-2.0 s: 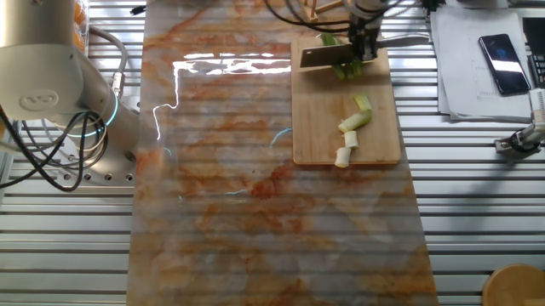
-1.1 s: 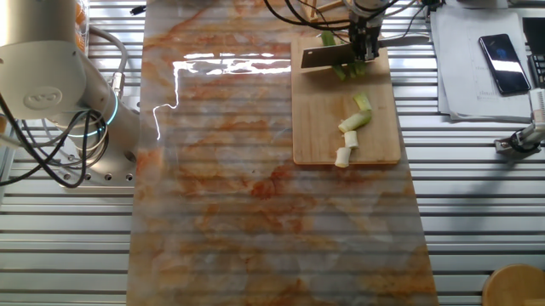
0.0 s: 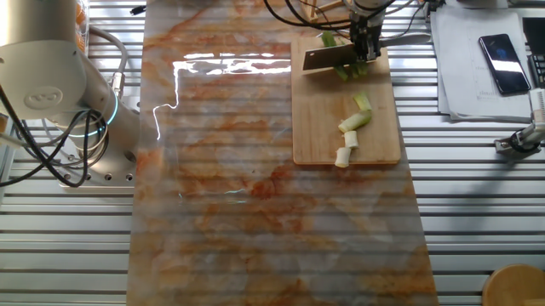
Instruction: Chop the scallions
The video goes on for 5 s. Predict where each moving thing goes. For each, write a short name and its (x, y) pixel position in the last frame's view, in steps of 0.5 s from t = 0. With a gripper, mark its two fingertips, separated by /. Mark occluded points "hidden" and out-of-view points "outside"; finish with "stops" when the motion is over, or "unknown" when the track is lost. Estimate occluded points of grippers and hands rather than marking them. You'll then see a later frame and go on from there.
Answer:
steel cleaver: (353, 52) (353, 52) (353, 53) (353, 53) (348, 55) (346, 57) (343, 59) (347, 59) (346, 61) (340, 62) (352, 58)
green scallion leaves: (344, 58) (344, 58) (345, 58) (344, 59) (340, 60) (338, 62) (336, 63) (340, 62) (338, 64) (335, 64) (344, 62)
gripper: (359, 59)/(359, 60) (352, 61)/(352, 62) (356, 61)/(356, 62) (357, 61)/(357, 61) (353, 63)/(353, 63) (350, 64)/(350, 64) (347, 65)/(347, 66) (355, 65)/(355, 65) (352, 66)/(352, 67) (346, 66)/(346, 67) (360, 64)/(360, 64)

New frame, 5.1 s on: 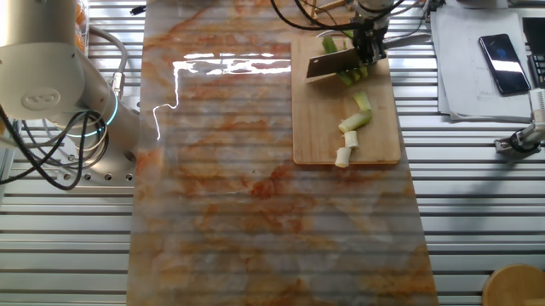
steel cleaver: (354, 57) (356, 57) (345, 62) (350, 60) (355, 61) (351, 65) (348, 68) (352, 67) (355, 66) (355, 65) (341, 69)
green scallion leaves: (346, 61) (347, 59) (338, 64) (342, 63) (345, 63) (342, 67) (339, 70) (342, 70) (344, 69) (345, 68) (337, 71)
gripper: (362, 63)/(362, 64) (362, 64)/(362, 64) (348, 67)/(349, 67) (350, 67)/(351, 68) (361, 66)/(361, 67) (359, 69)/(360, 69) (354, 74)/(354, 74) (357, 74)/(357, 74) (363, 71)/(363, 71) (359, 70)/(359, 71) (347, 75)/(347, 75)

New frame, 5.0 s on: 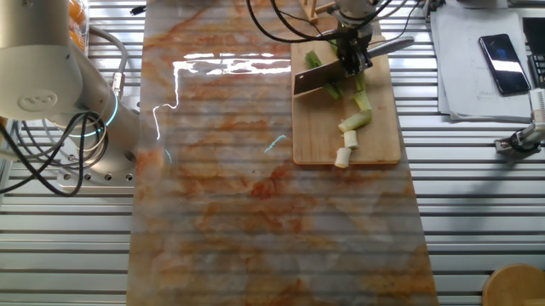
steel cleaver: (341, 69) (344, 68) (354, 65) (354, 65) (354, 68) (355, 73) (355, 55) (347, 37) (341, 33) (336, 35) (330, 37)
gripper: (347, 75)/(347, 75) (351, 73)/(351, 74) (360, 70)/(360, 70) (360, 71)/(361, 71) (361, 74)/(361, 75) (361, 79)/(361, 79) (360, 61)/(360, 62) (351, 45)/(352, 45) (345, 40)/(346, 41) (341, 41)/(341, 41) (335, 43)/(336, 44)

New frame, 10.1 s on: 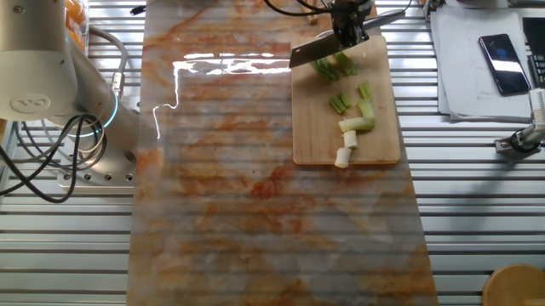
steel cleaver: (336, 42) (336, 43) (336, 45) (337, 47) (340, 47) (342, 47) (343, 47) (342, 49) (339, 50) (334, 53) (333, 55)
gripper: (341, 48)/(341, 48) (341, 49)/(342, 50) (342, 51)/(342, 51) (341, 53)/(341, 53) (342, 53)/(342, 54) (346, 53)/(346, 53) (348, 53)/(348, 53) (349, 53)/(349, 54) (347, 54)/(347, 55) (338, 57)/(339, 58) (338, 58)/(338, 58)

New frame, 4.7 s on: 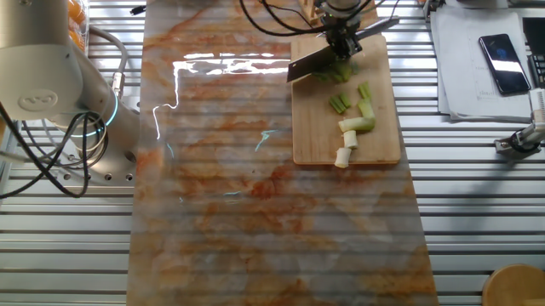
steel cleaver: (331, 54) (335, 55) (340, 53) (348, 48) (344, 50) (340, 52) (337, 54) (341, 52) (345, 50) (347, 48) (348, 47)
gripper: (337, 58)/(337, 58) (340, 57)/(340, 57) (347, 56)/(347, 56) (356, 53)/(356, 53) (355, 53)/(356, 53) (348, 56)/(348, 57) (340, 60)/(341, 60) (345, 58)/(345, 59) (354, 54)/(354, 54) stops

